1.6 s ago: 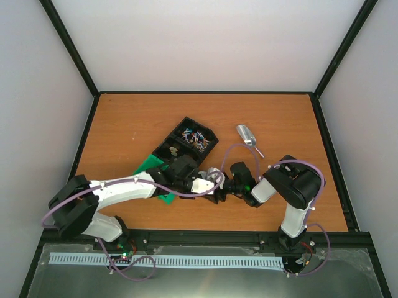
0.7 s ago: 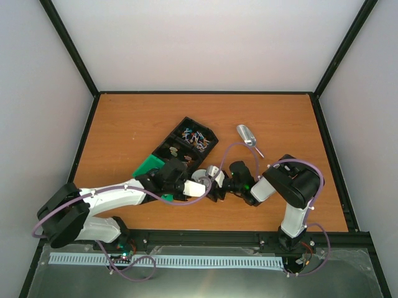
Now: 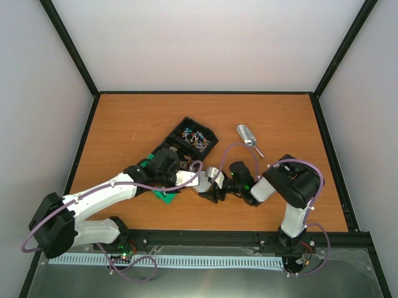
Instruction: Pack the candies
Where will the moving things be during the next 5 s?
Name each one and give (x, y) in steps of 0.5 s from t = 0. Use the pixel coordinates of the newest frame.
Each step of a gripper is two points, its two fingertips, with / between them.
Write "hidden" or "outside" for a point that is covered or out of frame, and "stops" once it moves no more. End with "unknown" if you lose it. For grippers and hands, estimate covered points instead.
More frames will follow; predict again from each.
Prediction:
robot's left gripper: (190, 178)/(190, 184) (202, 180)/(201, 191) (202, 185)/(202, 189) (199, 184)/(199, 187) (189, 179)/(189, 183) (192, 170)/(196, 193) (198, 170)/(203, 190) (199, 170)/(203, 190) (200, 174)/(200, 193) (198, 170)/(200, 193) (198, 168)/(203, 190)

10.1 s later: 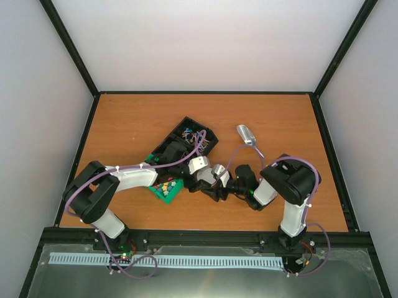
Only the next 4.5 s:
jar with silver lid: (207, 178) (207, 181) (208, 183) (213, 179) (218, 174) (220, 174) stops
robot's left gripper: (206, 169)/(211, 186) (206, 171)/(208, 189) (205, 175)/(205, 193) (207, 172)/(208, 190) (210, 169)/(211, 181) (205, 163)/(208, 180) (198, 147)/(206, 167) (176, 142)/(188, 159) (150, 144)/(166, 156) (140, 146)/(160, 154)
robot's right gripper: (202, 190)/(208, 175) (202, 192)/(209, 177) (203, 197)/(209, 179) (204, 194)/(211, 174) (212, 185)/(222, 167) (212, 179)/(222, 161) (211, 167)/(221, 149) (207, 187)/(213, 169) (218, 177)/(227, 159) (236, 160)/(251, 144)

